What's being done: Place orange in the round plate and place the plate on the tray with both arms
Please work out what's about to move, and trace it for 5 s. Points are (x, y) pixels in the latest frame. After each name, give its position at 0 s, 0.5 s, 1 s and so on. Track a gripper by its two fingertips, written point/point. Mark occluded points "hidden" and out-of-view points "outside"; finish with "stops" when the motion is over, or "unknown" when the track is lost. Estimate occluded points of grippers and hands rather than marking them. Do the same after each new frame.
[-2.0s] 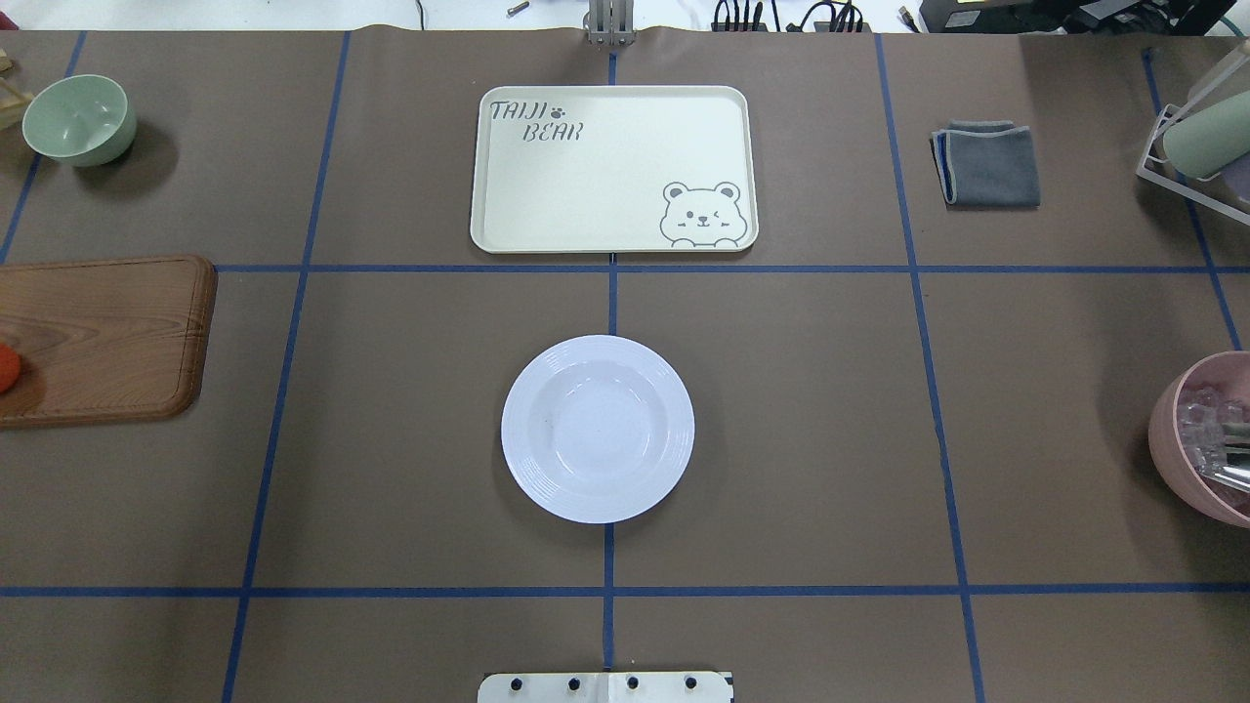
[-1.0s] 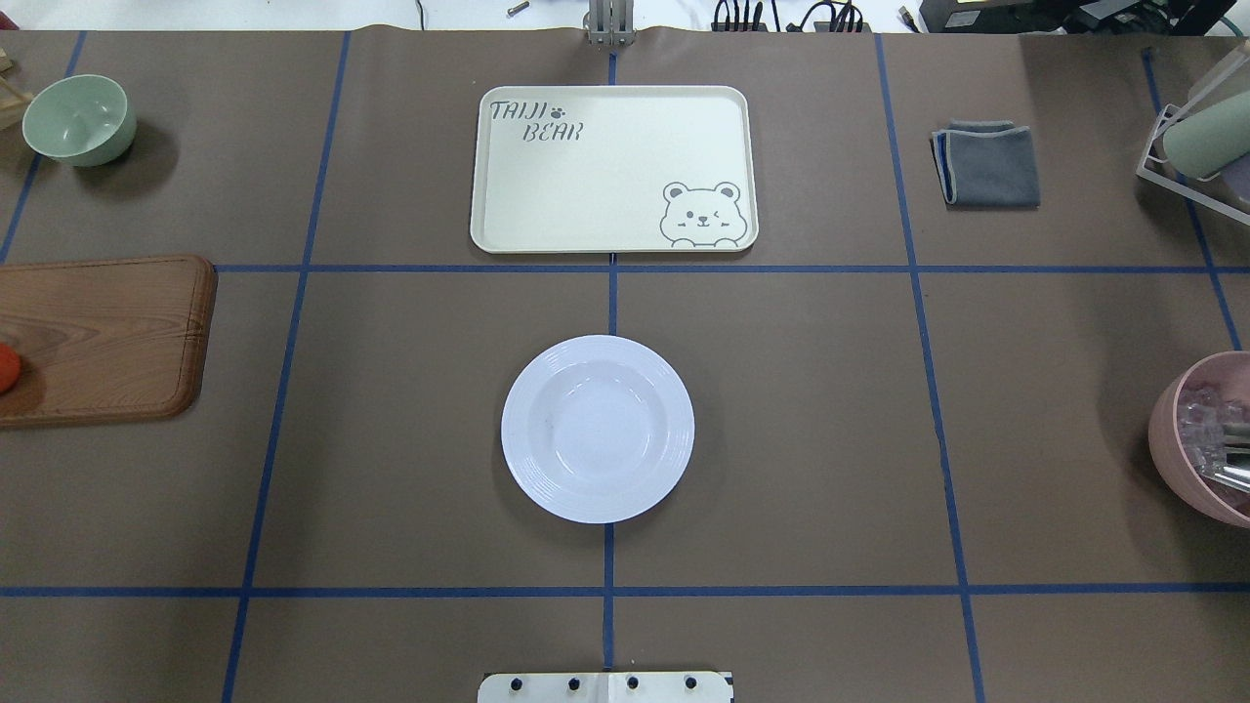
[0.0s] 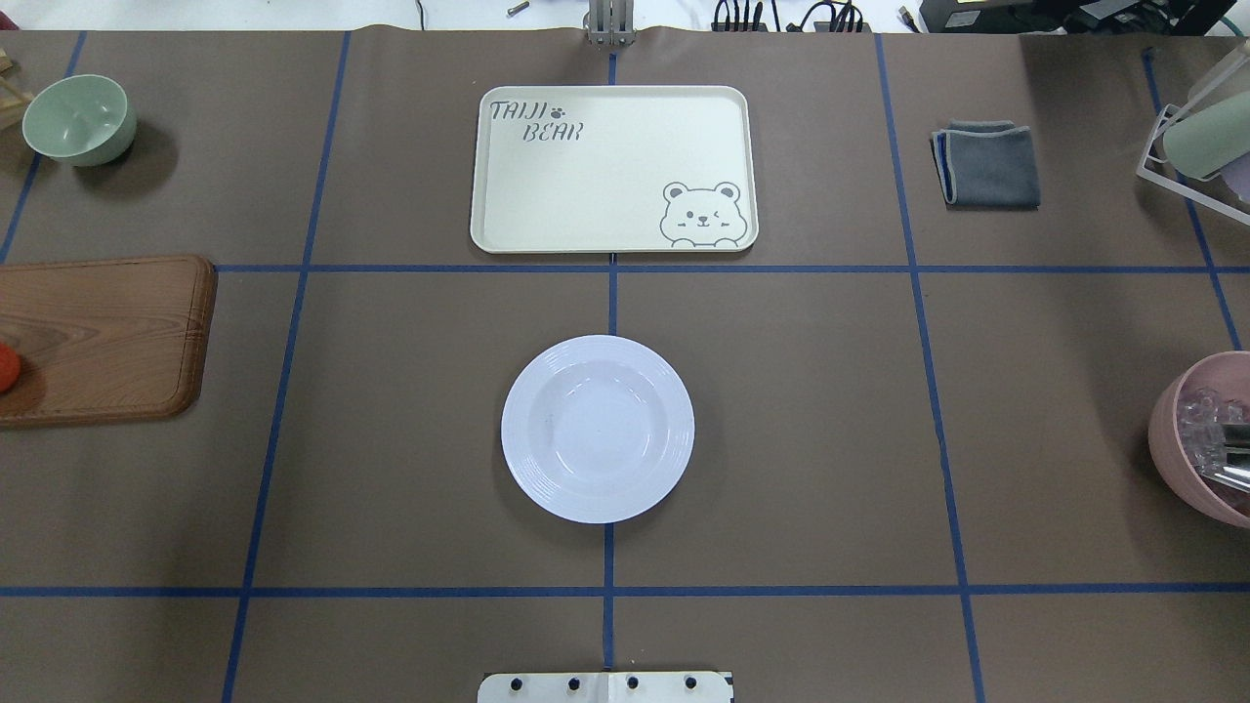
orange: (0, 367) (0, 367) (0, 367) (0, 367) (0, 367) (0, 367) (6, 362) (44, 303) (204, 315) (389, 351) (575, 386)
robot's left gripper: outside outside outside outside outside/(15, 363) outside/(28, 373) outside/(40, 365) (60, 286)/(111, 287) (240, 253)/(298, 244) (477, 329)/(535, 315) (570, 399)/(623, 384)
robot's right gripper: outside (1239, 174)/outside (1107, 217)/(1180, 216) (1088, 248)/(1162, 249) (1089, 249)/(1163, 249) (1089, 249)/(1163, 249) (1087, 249)/(1162, 248) (1080, 244)/(1153, 245) (1032, 232)/(1103, 246) (958, 227)/(1027, 249) (931, 233)/(1000, 256)

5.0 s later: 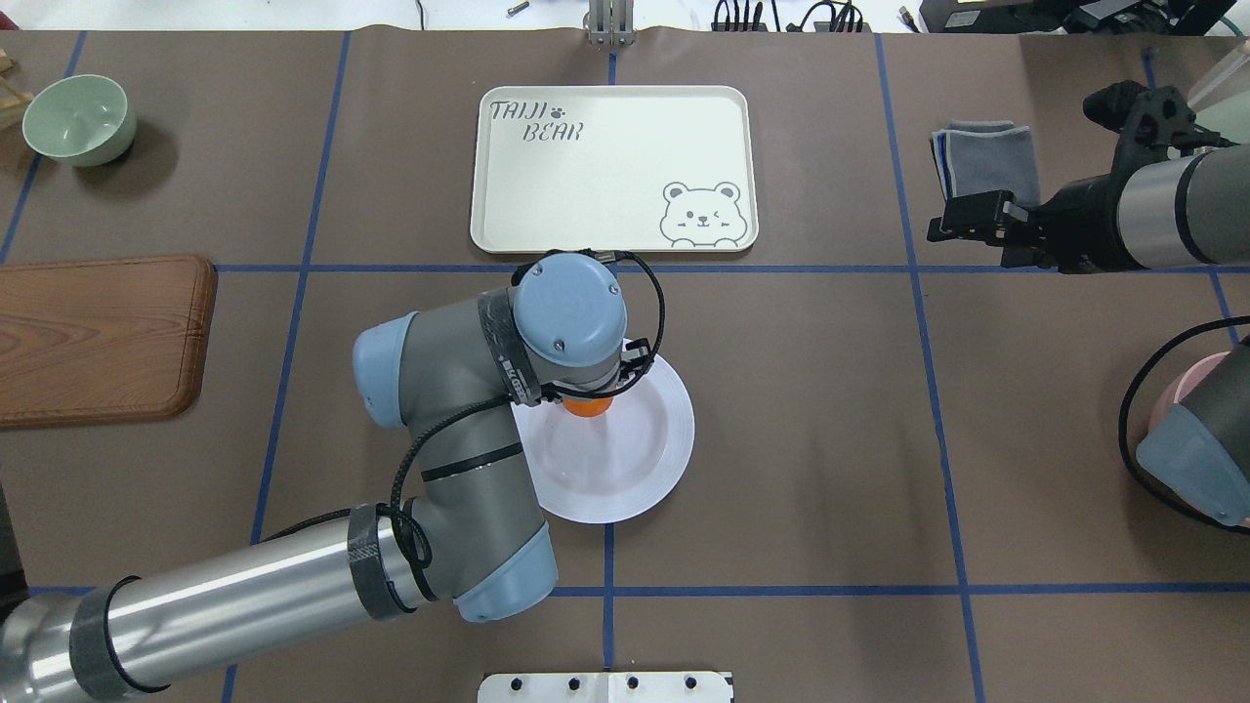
orange: (588, 389) (596, 400) (603, 412) (603, 412) (603, 412) (603, 412) (603, 412) (602, 409) (594, 399) (585, 382) (582, 338)
white round plate: (598, 428) (598, 428) (598, 428) (598, 428) (598, 428) (598, 428) (598, 428) (595, 426) (590, 416) (586, 399) (586, 357)
robot's left gripper: (571, 401)/(624, 387) (577, 417)/(638, 402) (563, 388)/(637, 371) (367, 260)/(448, 258) (86, 162)/(166, 180) outside outside outside outside outside outside
robot's right gripper: (930, 233)/(1000, 256) (929, 234)/(998, 256) (897, 232)/(964, 263) (800, 255)/(859, 305) (725, 338)/(777, 392) (688, 422)/(732, 477) (653, 463)/(692, 509) (635, 468)/(665, 504) (634, 472)/(641, 481) (640, 447)/(645, 455) (635, 415)/(636, 418)

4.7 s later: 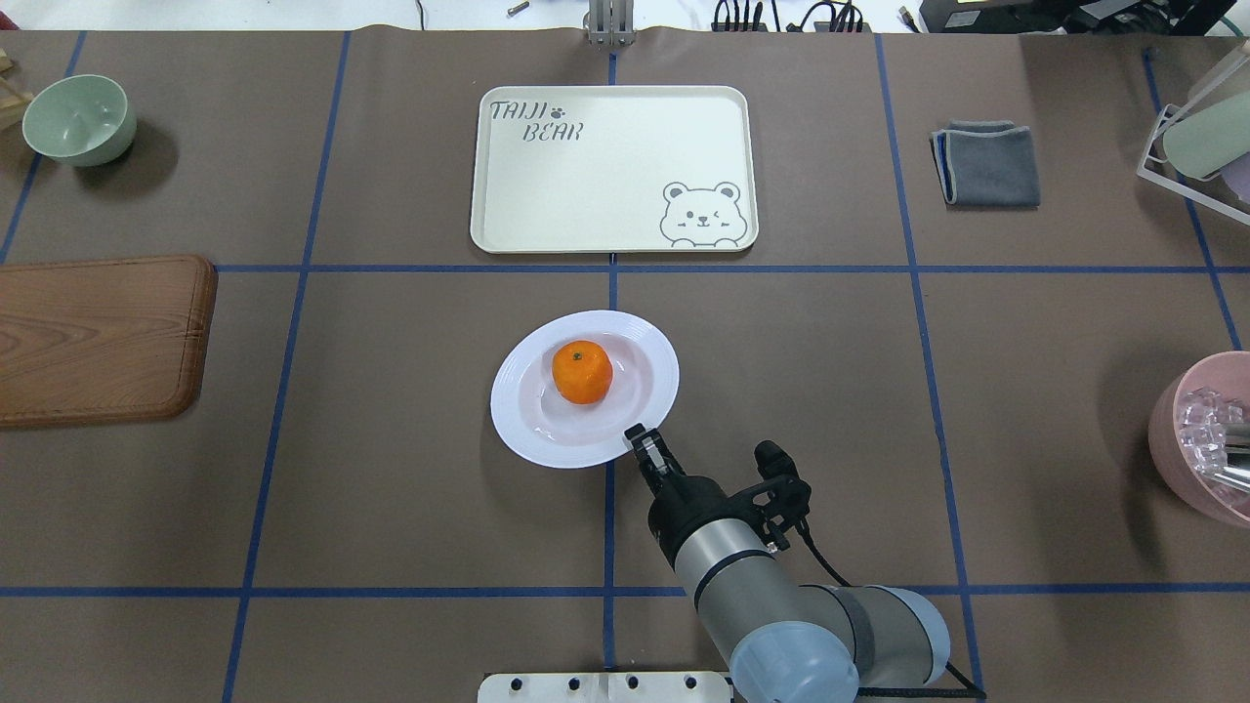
orange: (582, 371) (583, 305) (584, 240) (586, 183) (591, 140) (596, 102) (599, 111) stops
white round plate: (584, 389) (588, 325) (592, 262) (594, 205) (596, 159) (598, 117) (598, 128) stops
robot's right gripper: (637, 431)/(639, 435) (633, 397)/(634, 400) (641, 313)/(642, 316) (633, 198)/(634, 201) (629, 145)/(629, 149) (617, 145)/(624, 167) (599, 162)/(645, 212) (691, 168)/(762, 186) (923, 109)/(1005, 96) (1185, 110)/outside outside

